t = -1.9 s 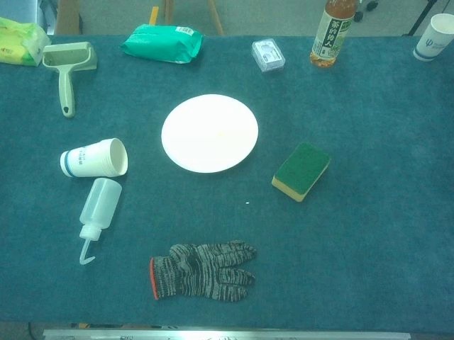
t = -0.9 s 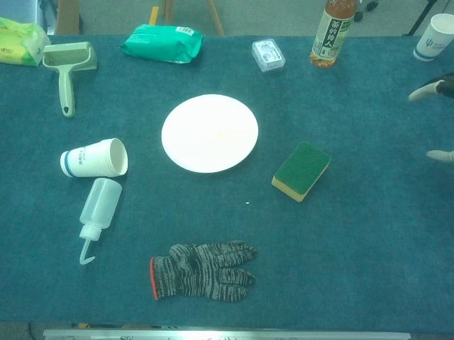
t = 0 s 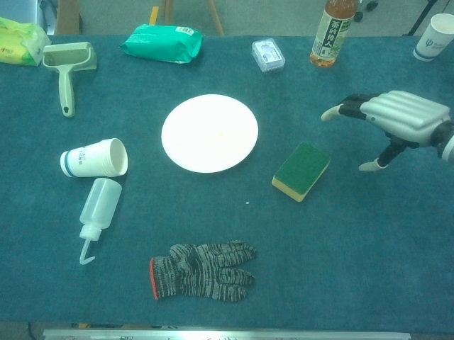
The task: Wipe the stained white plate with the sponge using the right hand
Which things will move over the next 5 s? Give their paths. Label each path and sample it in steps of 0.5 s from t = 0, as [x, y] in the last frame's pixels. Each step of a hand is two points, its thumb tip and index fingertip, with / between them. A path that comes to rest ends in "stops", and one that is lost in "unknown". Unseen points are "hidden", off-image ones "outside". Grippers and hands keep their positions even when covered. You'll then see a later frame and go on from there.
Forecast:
green and yellow sponge: [302, 171] [302, 171] [302, 171] [302, 171] [302, 171] [298, 158] [284, 126] [259, 109] [234, 113] [225, 123] [223, 119]
five-fingered robot hand: [360, 168]/[322, 118] [343, 173]/[300, 132] [333, 175]/[290, 137] [324, 176]/[284, 143] [320, 176]/[288, 149] [316, 164]/[292, 138] [302, 134]/[282, 106] [275, 117]/[258, 91] [251, 120]/[232, 96] [242, 126]/[221, 104] [240, 123]/[219, 102]

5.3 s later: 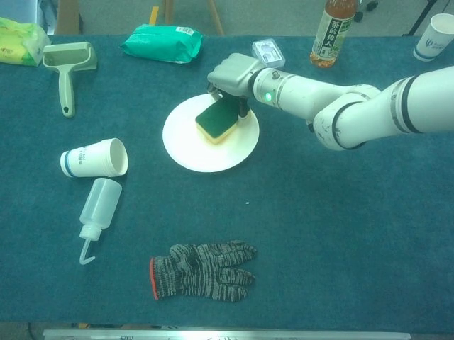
green and yellow sponge: [221, 118] [219, 107] [224, 111] [226, 106] [227, 108] [233, 104] [232, 102] [233, 104] [235, 100] [229, 104] [243, 97]
stained white plate: [211, 132] [212, 131] [216, 129] [219, 127] stops
five-fingered robot hand: [239, 121]/[217, 101] [237, 111]/[216, 89] [242, 113]/[220, 93] [244, 109]/[222, 88] [245, 110]/[223, 90] [252, 106]/[229, 86] [251, 105]/[229, 84] [251, 107]/[229, 86] [253, 104]/[232, 82] [248, 108]/[226, 87] [262, 101]/[241, 80]

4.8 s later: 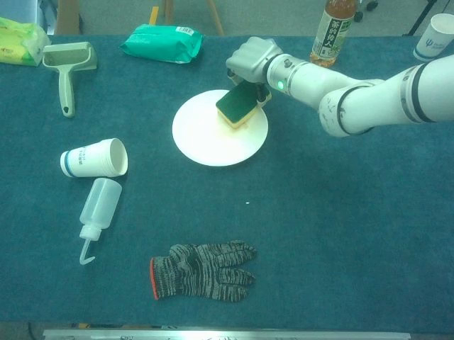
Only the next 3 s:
green and yellow sponge: [240, 103] [248, 89] [267, 96] [312, 145] [322, 162] stops
five-fingered robot hand: [259, 106]/[237, 85] [267, 94]/[248, 72] [287, 104]/[267, 76] [333, 152]/[309, 125] [342, 173]/[309, 138] [366, 168]/[321, 110] [396, 146]/[356, 74]

